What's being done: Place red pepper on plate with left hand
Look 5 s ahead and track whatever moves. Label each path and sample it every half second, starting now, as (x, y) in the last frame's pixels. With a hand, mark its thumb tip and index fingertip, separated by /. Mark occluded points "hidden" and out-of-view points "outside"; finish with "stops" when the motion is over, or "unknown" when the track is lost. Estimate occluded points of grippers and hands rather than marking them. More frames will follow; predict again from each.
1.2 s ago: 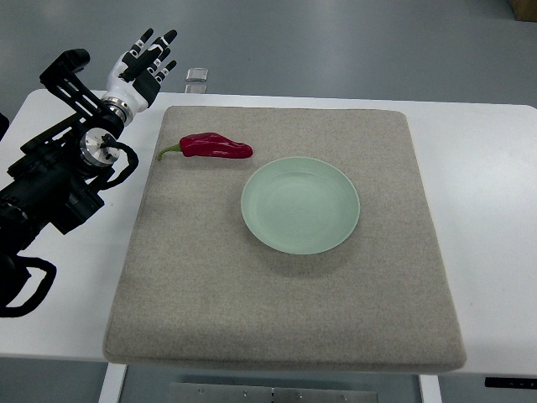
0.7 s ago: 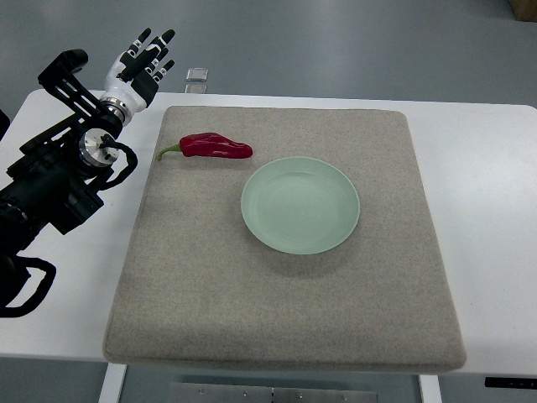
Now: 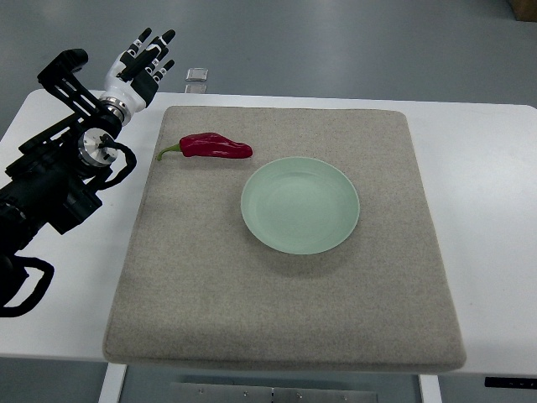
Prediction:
red pepper: (211, 146) (211, 146) (211, 146) (211, 146) (211, 146) (211, 146) (212, 146) (213, 144) (214, 143) (245, 139) (287, 165)
black and white robot hand: (173, 32)/(149, 29) (209, 50)/(183, 30) (233, 80)/(214, 40) (237, 112)/(236, 58) (228, 134)/(240, 82) (218, 154)/(241, 107) (210, 169)/(240, 127) (213, 161)/(237, 130) (216, 153)/(233, 133) (246, 148)/(262, 133) (287, 174)/(305, 159)

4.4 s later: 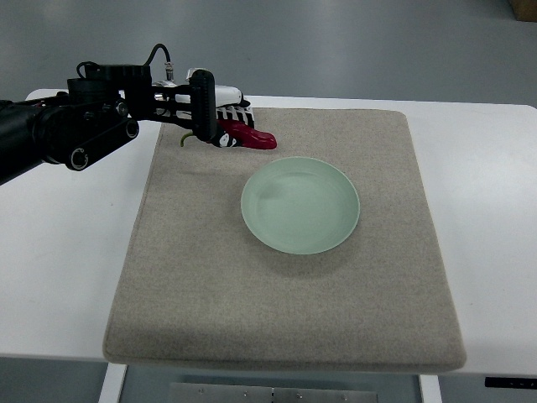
red pepper: (237, 134) (278, 160) (319, 184) (313, 201) stops
black and white robot hand: (238, 143)/(253, 128) (279, 169)/(296, 154) (318, 194)/(337, 179) (307, 204)/(335, 185) (302, 200)/(333, 175) (263, 146)/(289, 107) (219, 121)/(233, 68) (196, 59)/(176, 16) (171, 18)/(144, 5) (173, 5)/(150, 7) (180, 13)/(161, 17)

